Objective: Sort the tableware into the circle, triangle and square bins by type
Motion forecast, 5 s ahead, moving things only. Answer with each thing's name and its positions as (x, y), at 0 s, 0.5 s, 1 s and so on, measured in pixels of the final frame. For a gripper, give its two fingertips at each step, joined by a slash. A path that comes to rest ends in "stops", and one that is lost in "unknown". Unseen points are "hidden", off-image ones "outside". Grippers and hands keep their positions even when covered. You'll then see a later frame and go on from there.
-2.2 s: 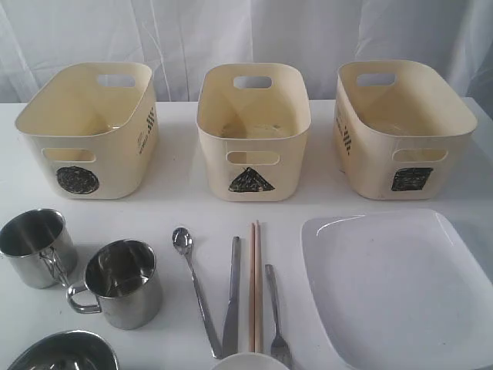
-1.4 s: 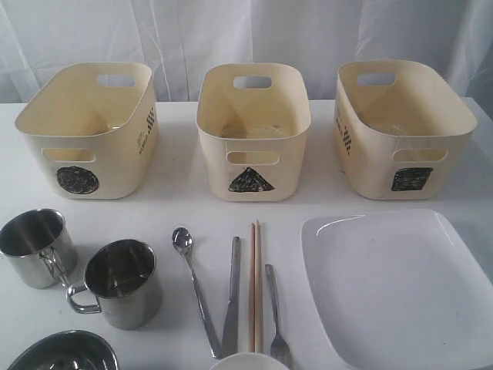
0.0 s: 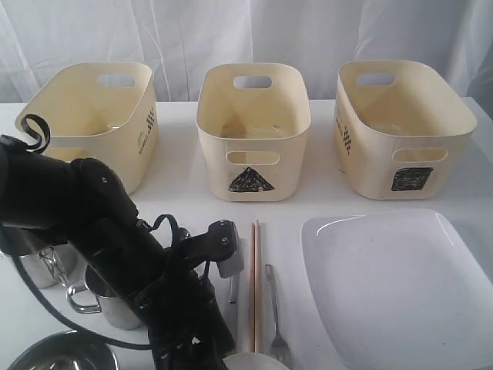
white bowl: (250, 364) (250, 364) hidden (166, 274) hidden (99, 64) (100, 118) (100, 133) stops
robot's left gripper: (252, 311)/(266, 365) (257, 339)/(258, 349) (262, 326)/(263, 335) (105, 20)/(111, 27) outside outside outside/(111, 14) (49, 51)/(91, 65) outside/(3, 170) (17, 143)/(30, 145) (27, 159)/(66, 167)

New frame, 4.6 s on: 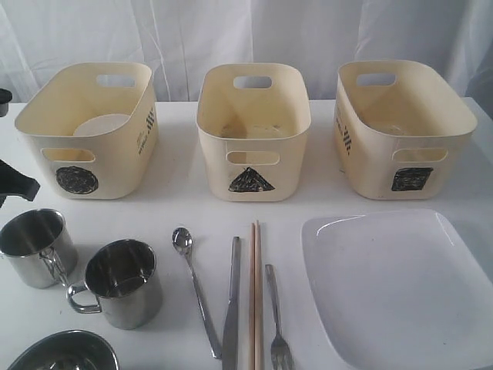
white bowl: (102, 134) (102, 134) (102, 134) (102, 134) (102, 134) (102, 134) (101, 134) (100, 133) (98, 132) (95, 131) (89, 132)
steel mug: (39, 248) (39, 248) (40, 249) (18, 244) (2, 129) (23, 62) (43, 18) (57, 70) (72, 123) (80, 154) (80, 154)
robot's left gripper: (12, 140)/(35, 144) (31, 167)/(69, 175) (51, 196)/(69, 200) (27, 181)/(35, 182) outside outside outside (70, 4)/(78, 6) outside outside (61, 193)/(107, 194)

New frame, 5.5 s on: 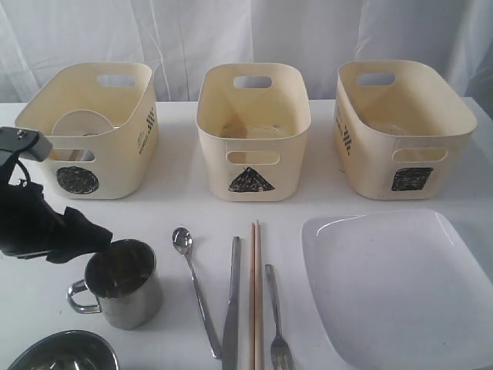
white bowl: (83, 133) (83, 133) (83, 133) (83, 133) (83, 133) (83, 133) (89, 121) (92, 113) stops
steel mug: (120, 284) (116, 285) (102, 285) (82, 219) (14, 35) (45, 2) (93, 74) (122, 117) stops
robot's left gripper: (67, 194)/(110, 204) (66, 226)/(107, 243) (65, 240)/(101, 252) (69, 212)/(77, 214) outside outside outside/(114, 1) (68, 26)/(114, 26) (99, 207)/(139, 217) (72, 257)/(97, 294) (90, 291)/(105, 339)

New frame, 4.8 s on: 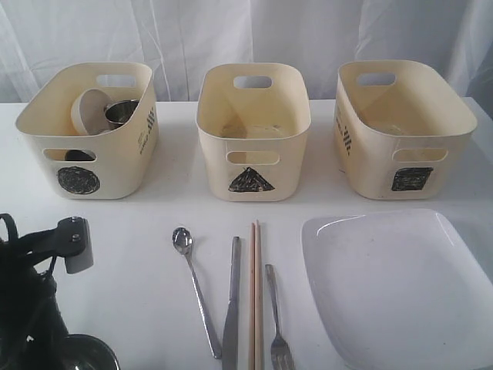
steel bowl: (68, 358) (69, 358) (87, 351) (85, 284) (55, 23) (83, 43) (78, 93) (71, 108) stops
robot's left gripper: (86, 294)/(98, 342) (95, 267)/(113, 308) (104, 289)/(109, 300) (91, 196)/(98, 204) outside outside outside outside (69, 33)/(72, 34) outside outside

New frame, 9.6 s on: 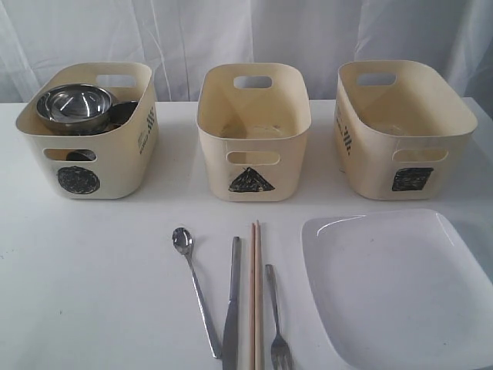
long steel spoon: (197, 288) (197, 288) (197, 288) (197, 288) (197, 288) (197, 288) (191, 290) (178, 264) (128, 52) (195, 108) (250, 152)
steel table knife: (232, 308) (232, 308) (232, 308) (232, 308) (232, 308) (232, 308) (237, 308) (243, 308) stops
robot's right gripper: outside (452, 175)/(452, 175) (328, 251)/(328, 251) (184, 276)/(184, 276) (172, 297)/(203, 277) (173, 294)/(200, 274) (188, 302)/(202, 290) (178, 296)/(183, 293) (118, 33)/(125, 33) (229, 48)/(233, 48) (226, 79)/(245, 78)

